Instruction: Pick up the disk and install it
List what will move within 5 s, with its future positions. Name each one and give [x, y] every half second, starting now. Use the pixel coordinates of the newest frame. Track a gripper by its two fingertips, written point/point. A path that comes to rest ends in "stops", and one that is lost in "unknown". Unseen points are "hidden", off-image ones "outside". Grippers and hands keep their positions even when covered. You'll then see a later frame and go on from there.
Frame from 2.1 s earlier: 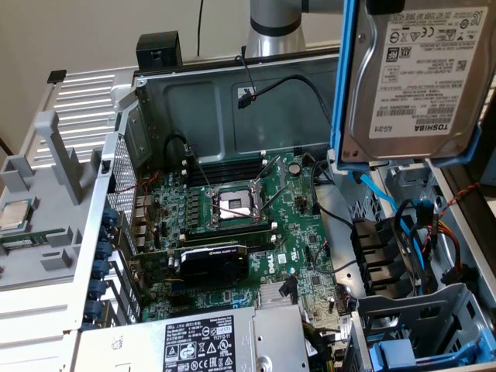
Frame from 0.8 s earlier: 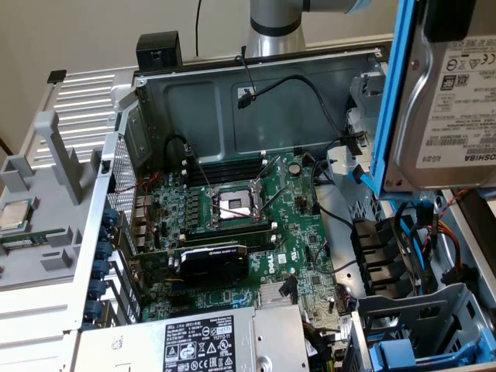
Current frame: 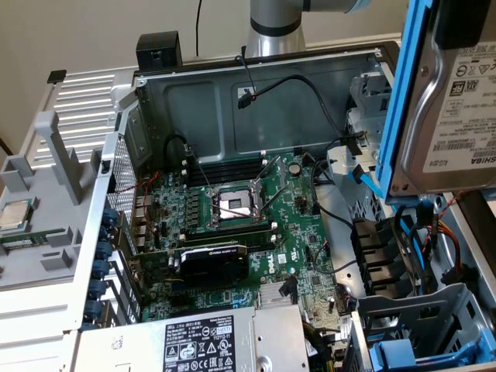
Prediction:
hard disk in blue caddy: [477, 86] [477, 87] [478, 88] [478, 89] [478, 90] [477, 90] [477, 92] [479, 102] [481, 111] [482, 120] [481, 131]
black robot gripper: [456, 47]/[449, 36] [457, 48]/[451, 38] [458, 49]/[452, 39] [459, 51]/[452, 40] [458, 52]/[452, 41] [457, 53]/[451, 42] [457, 56]/[451, 45] [459, 68]/[453, 57] [462, 81]/[455, 69] [463, 95]/[457, 83] [459, 114]/[453, 102]

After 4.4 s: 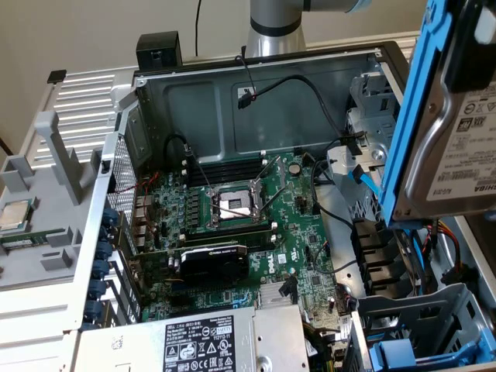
hard disk in blue caddy: [483, 118] [481, 129] [479, 140] [477, 151] [475, 162] [475, 175] [474, 188] [472, 198] [472, 205] [471, 203] [468, 201]
black robot gripper: [463, 91]/[457, 79] [460, 110]/[454, 98] [457, 129]/[451, 117] [453, 149]/[448, 136] [450, 168]/[445, 155] [449, 184]/[444, 171] [449, 199]/[443, 186] [447, 211]/[441, 197] [446, 219]/[441, 205] [444, 216]/[439, 203] [442, 212]/[436, 199]

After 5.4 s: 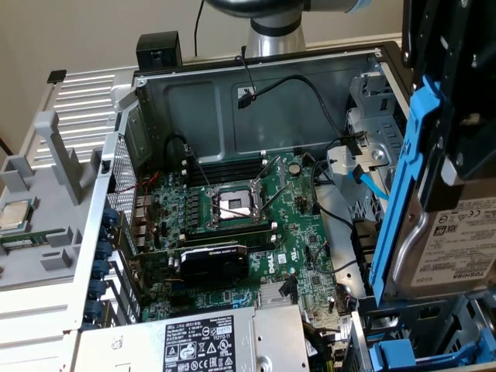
hard disk in blue caddy: [467, 198] [465, 202] [463, 206] [461, 210] [459, 214] [458, 221] [457, 224] [456, 226] stops
black robot gripper: [439, 209]/[434, 196] [438, 214]/[432, 201] [436, 218]/[431, 205] [434, 223]/[429, 210] [432, 228]/[427, 215] [430, 235]/[426, 222] [430, 238]/[425, 225] [429, 240]/[425, 227] stops

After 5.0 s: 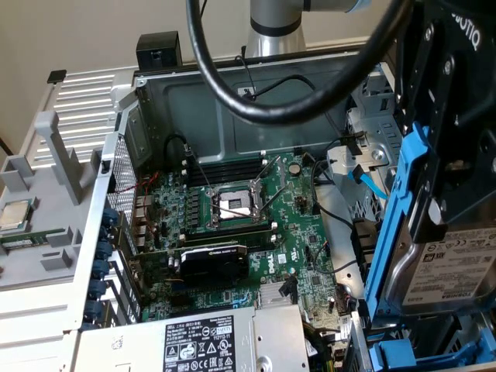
hard disk in blue caddy: [454, 227] [456, 232] [457, 234] [457, 233] [457, 232] [457, 231] [455, 233] [454, 236] [452, 238] stops
black robot gripper: [427, 242]/[422, 229] [429, 247]/[425, 233] [431, 249]/[426, 236] [431, 248]/[426, 235] [430, 246]/[426, 233] [430, 245]/[426, 232] [429, 247]/[424, 234] [427, 250]/[423, 237] [425, 252]/[421, 239] stops

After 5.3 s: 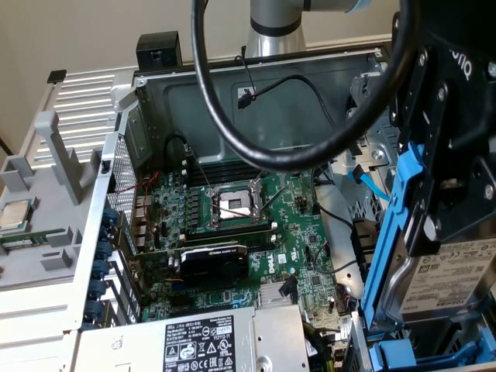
black robot gripper: [423, 255]/[419, 242] [423, 256]/[418, 243] [422, 258]/[417, 244] [421, 259]/[417, 245] [421, 260]/[416, 246] [421, 260]/[416, 246] [421, 260]/[416, 247] [420, 260]/[415, 247] [419, 262]/[415, 249] stops

